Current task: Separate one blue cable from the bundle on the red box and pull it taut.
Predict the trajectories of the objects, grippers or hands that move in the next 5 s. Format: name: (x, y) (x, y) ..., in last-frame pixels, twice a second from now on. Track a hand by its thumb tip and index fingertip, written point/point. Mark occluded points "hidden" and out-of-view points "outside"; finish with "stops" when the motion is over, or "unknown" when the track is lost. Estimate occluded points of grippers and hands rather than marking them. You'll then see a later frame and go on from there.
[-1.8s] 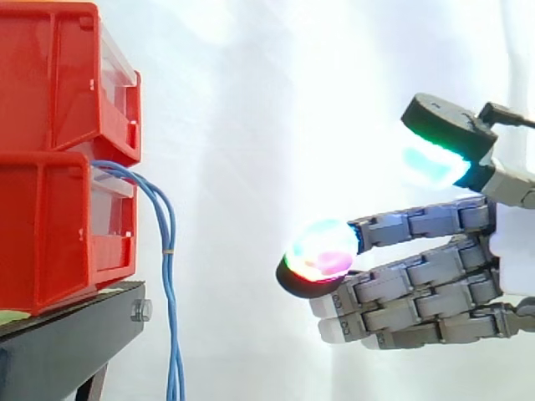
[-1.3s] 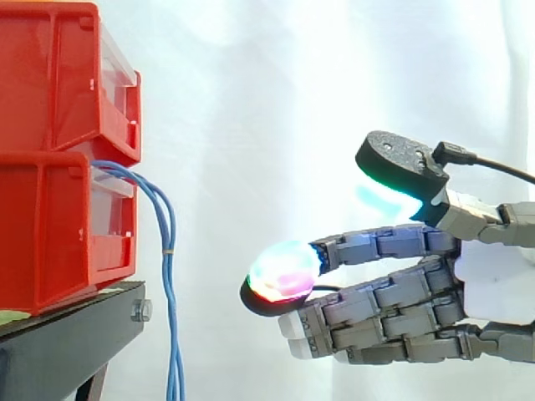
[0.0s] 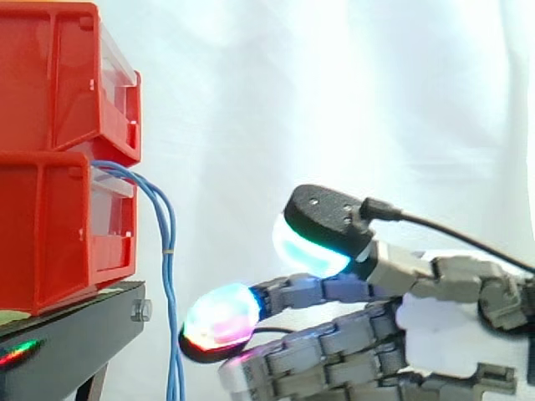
blue cable with orange tag: (170, 255) (168, 253) (170, 252) (160, 259) (155, 261) (156, 259) (176, 257) (223, 238) (268, 179) (278, 167) (276, 164)
blue cable: (166, 255) (163, 253) (165, 249) (154, 255) (148, 257) (148, 254) (169, 252) (220, 236) (265, 182) (275, 168) (274, 166)
blue cable: (166, 261) (163, 261) (163, 262) (143, 268) (127, 272) (127, 272) (154, 268) (212, 243) (262, 180) (273, 167) (274, 167)
five-fingered robot hand: (286, 244)/(197, 314) (245, 248)/(149, 329) (237, 249)/(152, 326) (208, 282)/(132, 347) (181, 288)/(108, 345) (159, 277)/(85, 313) (174, 268)/(112, 295) (216, 226)/(172, 256) (248, 149)/(209, 175) (251, 134)/(221, 158) (250, 122)/(223, 156)

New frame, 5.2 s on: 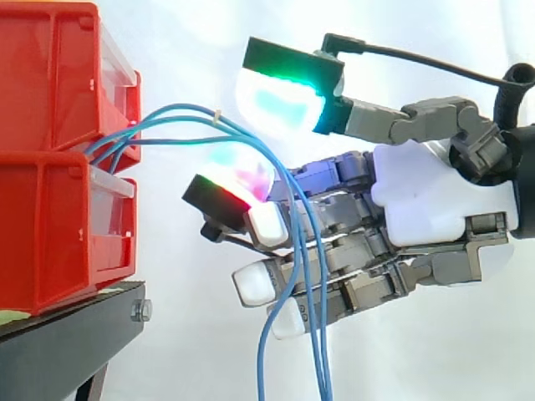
blue cable with orange tag: (274, 162) (278, 159) (284, 160) (286, 163) (286, 167) (290, 171) (295, 175) (303, 165) (310, 151) (316, 137) (318, 129)
blue cable: (273, 165) (279, 160) (280, 163) (281, 166) (283, 169) (288, 173) (293, 176) (301, 166) (309, 151) (317, 135) (319, 128)
blue cable: (274, 167) (279, 162) (281, 167) (283, 171) (285, 174) (290, 178) (295, 183) (303, 169) (263, 188) (149, 263) (125, 277)
five-fingered robot hand: (251, 114)/(222, 155) (250, 124)/(227, 149) (255, 120)/(230, 153) (261, 126)/(233, 156) (267, 139)/(236, 157) (274, 144)/(242, 162) (281, 149)/(248, 166) (290, 142)/(260, 155) (296, 129)/(270, 140) (299, 112)/(276, 128) (306, 107)/(279, 117)

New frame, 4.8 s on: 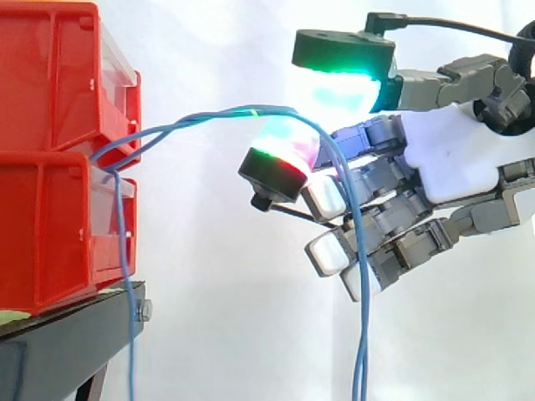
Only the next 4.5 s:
blue cable with orange tag: (315, 134) (323, 122) (324, 122) (326, 128) (332, 136) (310, 208) (297, 243) (299, 235) stops
blue cable: (316, 130) (323, 124) (301, 159) (289, 179) (258, 198) (229, 215) (234, 215) (241, 211) stops
five-fingered robot hand: (302, 110)/(278, 125) (313, 102)/(281, 105) (308, 67)/(286, 120) (306, 97)/(289, 126) (305, 117)/(293, 131) (341, 223)/(323, 232) (360, 294)/(338, 299) (357, 295)/(334, 298) stops

